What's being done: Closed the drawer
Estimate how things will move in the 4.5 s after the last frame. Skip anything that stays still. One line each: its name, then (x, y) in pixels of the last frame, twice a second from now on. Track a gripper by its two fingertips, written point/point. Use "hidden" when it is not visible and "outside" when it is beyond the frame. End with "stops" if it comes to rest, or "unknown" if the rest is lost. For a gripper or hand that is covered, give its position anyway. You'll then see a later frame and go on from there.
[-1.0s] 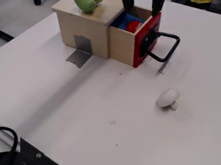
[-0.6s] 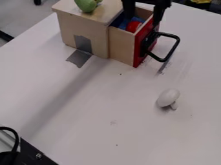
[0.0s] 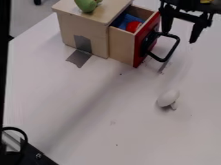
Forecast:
wooden drawer with red front and black handle: (135, 36) (135, 36) (135, 36) (135, 36) (128, 33) (115, 28) (109, 26) stops
black robot gripper: (165, 33)/(192, 43) (162, 50)/(186, 61) (164, 59)/(181, 68) (163, 61)/(174, 66) (156, 58)/(162, 61) (142, 51)/(148, 55) (135, 49)/(141, 52) (130, 48)/(139, 53) (126, 42)/(143, 49) (127, 29)/(151, 37)

